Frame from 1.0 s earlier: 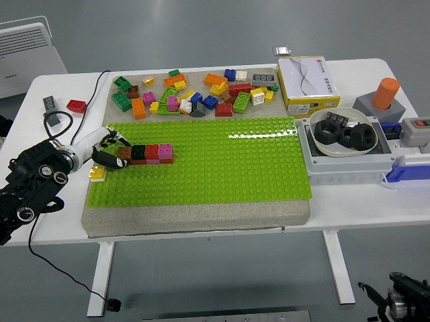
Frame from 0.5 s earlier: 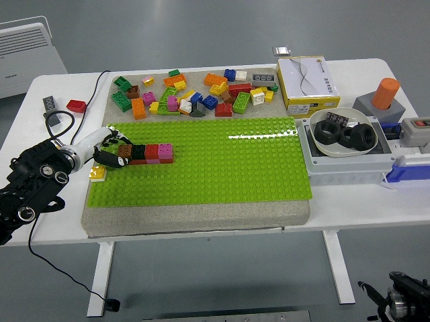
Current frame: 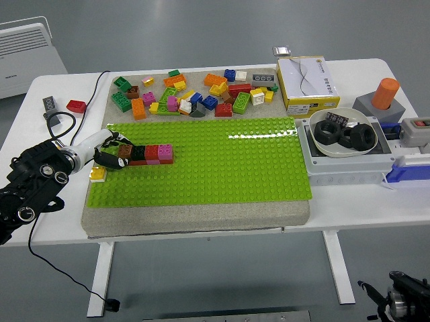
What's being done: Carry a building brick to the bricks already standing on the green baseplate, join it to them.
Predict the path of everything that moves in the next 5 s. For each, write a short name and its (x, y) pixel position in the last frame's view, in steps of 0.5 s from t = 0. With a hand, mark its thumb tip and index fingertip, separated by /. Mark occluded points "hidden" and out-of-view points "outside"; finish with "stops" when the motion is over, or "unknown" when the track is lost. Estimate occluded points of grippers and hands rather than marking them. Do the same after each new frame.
left robot hand: (130, 161)/(133, 145) (130, 163)/(132, 146) (131, 167)/(134, 147) (130, 168)/(132, 137) (135, 162)/(127, 131) (139, 162)/(122, 144) (143, 169)/(125, 150) (143, 171)/(126, 154) (144, 173)/(127, 154) (146, 164)/(128, 144) (144, 170)/(128, 144)
right robot hand: (359, 282)/(368, 318) (359, 282)/(368, 317) (359, 282)/(368, 317) (361, 286)/(370, 321) (364, 293)/(373, 321) stops

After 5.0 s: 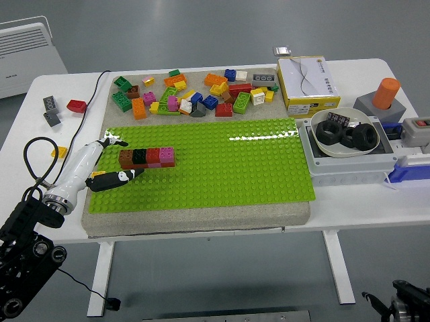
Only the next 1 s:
left robot hand: (144, 170)/(128, 144) (137, 156)/(130, 133) (136, 153)/(130, 131)

